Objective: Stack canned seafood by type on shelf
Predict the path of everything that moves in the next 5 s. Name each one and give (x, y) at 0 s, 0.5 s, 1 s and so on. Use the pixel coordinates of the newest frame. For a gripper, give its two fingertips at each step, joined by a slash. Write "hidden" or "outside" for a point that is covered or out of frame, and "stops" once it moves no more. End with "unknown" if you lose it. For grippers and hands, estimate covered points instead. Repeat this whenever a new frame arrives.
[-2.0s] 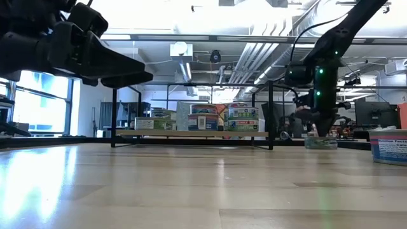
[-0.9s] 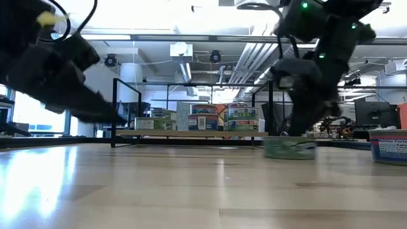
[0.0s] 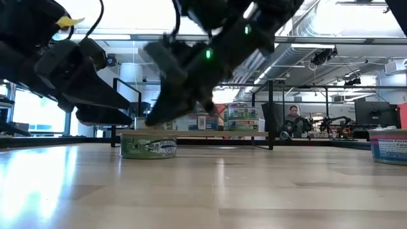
green solid white tuna can: (148, 146) (148, 146) (135, 146) (131, 146) (136, 118) (148, 97) (154, 100) (153, 103) (152, 107) (151, 110) (150, 111)
robot's left gripper: (132, 122)/(129, 108) (120, 140)/(115, 130) (120, 141)/(116, 134) (119, 141)/(114, 137) (87, 149)/(81, 151) (97, 138)/(93, 138) (99, 136)/(95, 136) (100, 135)/(96, 133) stops
robot's right gripper: (149, 125)/(149, 125) (195, 135)/(197, 134) (142, 148)/(153, 147) (130, 155)/(143, 152) (146, 138)/(159, 136) (149, 91)/(163, 94) (148, 103)/(163, 105) (147, 104)/(162, 106) (146, 107)/(162, 109) (145, 114)/(161, 115) (144, 114)/(161, 116)

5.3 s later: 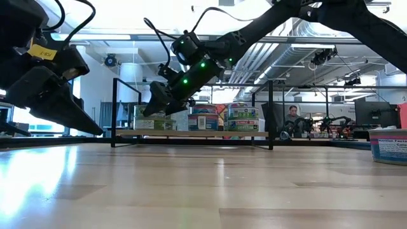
robot's right gripper: (145, 115)/(161, 116) (145, 116)/(162, 118) (151, 102)/(166, 103) (160, 84)/(168, 85) (165, 107)/(166, 107) (165, 113)/(165, 113) (160, 112)/(160, 112) (159, 109)/(159, 109) (153, 90)/(153, 90) (154, 110)/(154, 110) (148, 107)/(148, 107)

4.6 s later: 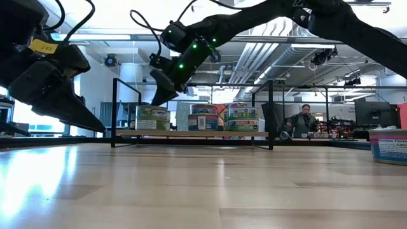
blue and red seafood can: (399, 148) (399, 148) (399, 148) (399, 148) (393, 147) (344, 146) (239, 144) (231, 144) (231, 144) (223, 144) (209, 143)
robot's left gripper: (104, 130)/(101, 127) (104, 130)/(101, 127) (105, 129)/(102, 125) (115, 115)/(110, 110) (131, 78)/(124, 68) (132, 73)/(126, 63) (132, 74)/(125, 63) (132, 74)/(126, 62) (153, 91)/(149, 81) (169, 130)/(170, 125) (190, 148)/(192, 148)
robot's right gripper: (153, 109)/(153, 109) (147, 106)/(147, 106) (159, 70)/(159, 70) (257, 70)/(257, 70) outside (364, 139)/(364, 139) (244, 130)/(244, 130) (233, 77)/(233, 77) (283, 122)/(277, 125) (247, 154)/(246, 150) (209, 153)/(214, 152)

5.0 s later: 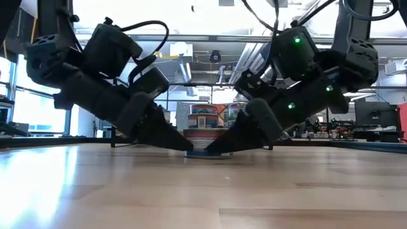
blue and red seafood can: (209, 143) (203, 134) (176, 94) (198, 104) (201, 104) (204, 103) stops
robot's left gripper: (190, 148)/(192, 148) (155, 153)/(152, 155) (142, 152)/(140, 154) (139, 148)/(136, 152) (140, 148)/(137, 151) (140, 147)/(137, 150) (140, 147)/(137, 150) (143, 144)/(140, 145) stops
robot's right gripper: (209, 153)/(214, 152) (204, 143)/(214, 146) (171, 100)/(188, 101) (190, 108)/(208, 107) (190, 109)/(211, 108) (197, 109)/(218, 108) (197, 113)/(215, 112) (201, 112)/(218, 114) (211, 101)/(227, 102) (237, 98)/(241, 96) (243, 107)/(244, 107)

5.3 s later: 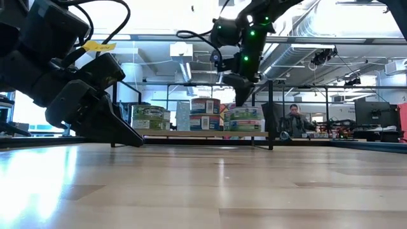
robot's left gripper: (143, 143)/(140, 145) (143, 143)/(140, 145) (143, 143)/(140, 145) (143, 143)/(140, 145) (142, 144)/(139, 145) (142, 144)/(138, 145) (141, 144)/(138, 145) (141, 144)/(138, 146) (141, 144)/(138, 146) (139, 145)/(134, 147) (133, 135)/(126, 133)
robot's right gripper: (238, 109)/(238, 109) (236, 109)/(236, 109) (234, 105)/(234, 105) (238, 110)/(238, 110) (236, 113)/(236, 113) (232, 105)/(232, 105) (210, 91)/(210, 91) (198, 104)/(198, 104) (193, 99)/(193, 99) (201, 82)/(201, 82) (238, 118)/(238, 118)

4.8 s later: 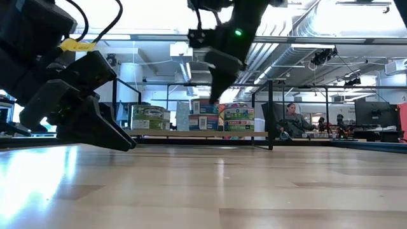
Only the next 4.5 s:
robot's left gripper: (134, 147)/(129, 149) (137, 94)/(129, 82) (130, 67)/(126, 56) (102, 55)/(96, 43) (98, 58)/(93, 47) (102, 62)/(98, 52) (106, 58)/(98, 48) stops
robot's right gripper: (212, 103)/(212, 103) (264, 92)/(264, 92) (300, 70)/(300, 70) (326, 33)/(326, 33) (341, 36)/(341, 36) (335, 39)/(335, 39) (337, 47)/(337, 47) stops

